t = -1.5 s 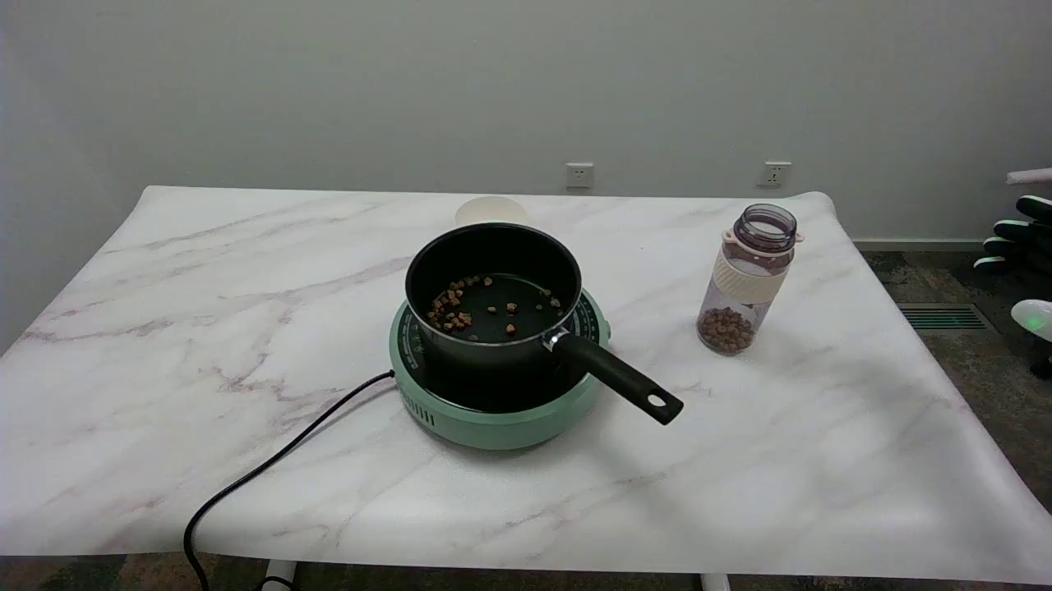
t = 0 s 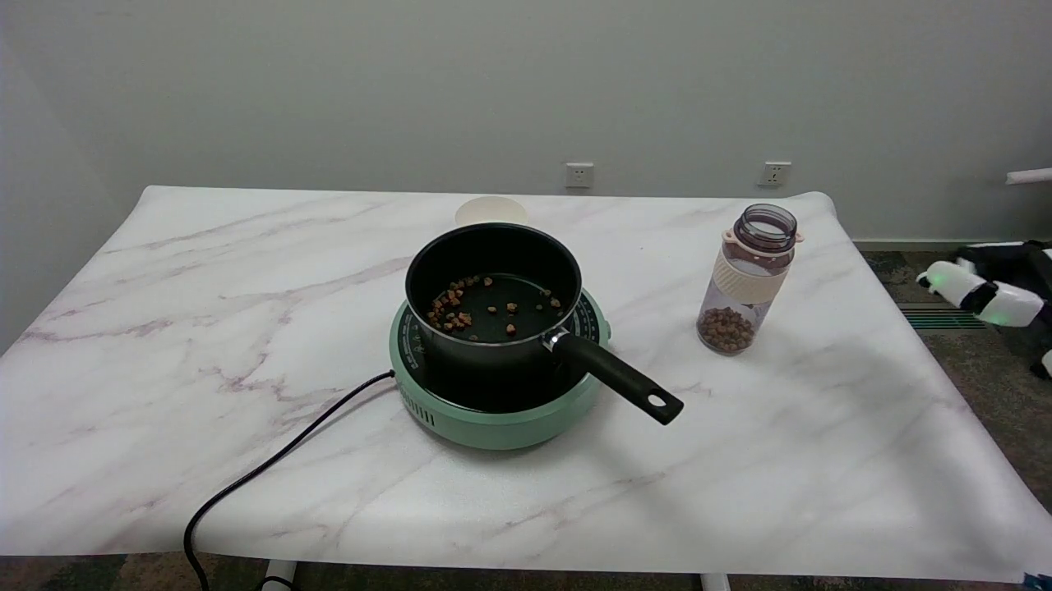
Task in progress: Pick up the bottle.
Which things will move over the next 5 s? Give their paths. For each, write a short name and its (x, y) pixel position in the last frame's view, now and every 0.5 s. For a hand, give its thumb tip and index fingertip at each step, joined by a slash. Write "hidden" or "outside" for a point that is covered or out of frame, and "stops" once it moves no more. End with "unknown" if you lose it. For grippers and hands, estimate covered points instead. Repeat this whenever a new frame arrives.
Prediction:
five-fingered robot hand: (924, 276)/(960, 251) (889, 293)/(899, 237) (855, 307)/(843, 222) (827, 304)/(810, 215) (802, 307)/(779, 217) (782, 308)/(758, 217) (766, 306)/(741, 216) (748, 303)/(726, 215) (729, 299)/(719, 218) (711, 285)/(730, 228) (718, 281)/(739, 227)

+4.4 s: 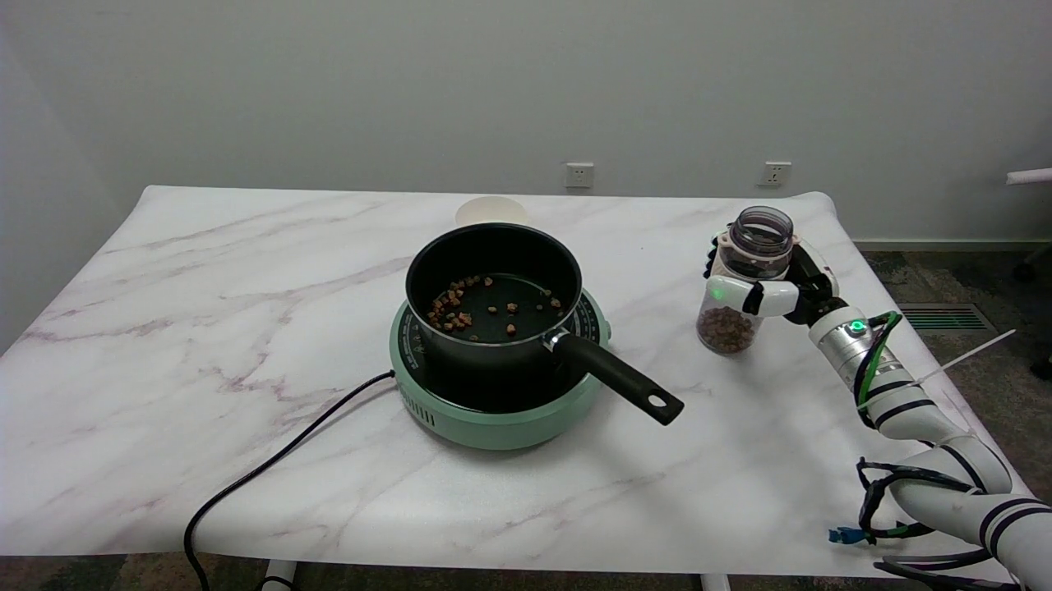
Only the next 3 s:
clear bottle with pink sleeve: (745, 281) (753, 281) (764, 277) (775, 272) (782, 259) (783, 236) (785, 213)
five-fingered robot hand: (710, 286)/(728, 228) (715, 282)/(736, 228) (727, 276)/(748, 223) (739, 268)/(758, 217) (745, 253)/(764, 203) (745, 233)/(763, 183) (745, 213)/(763, 162)

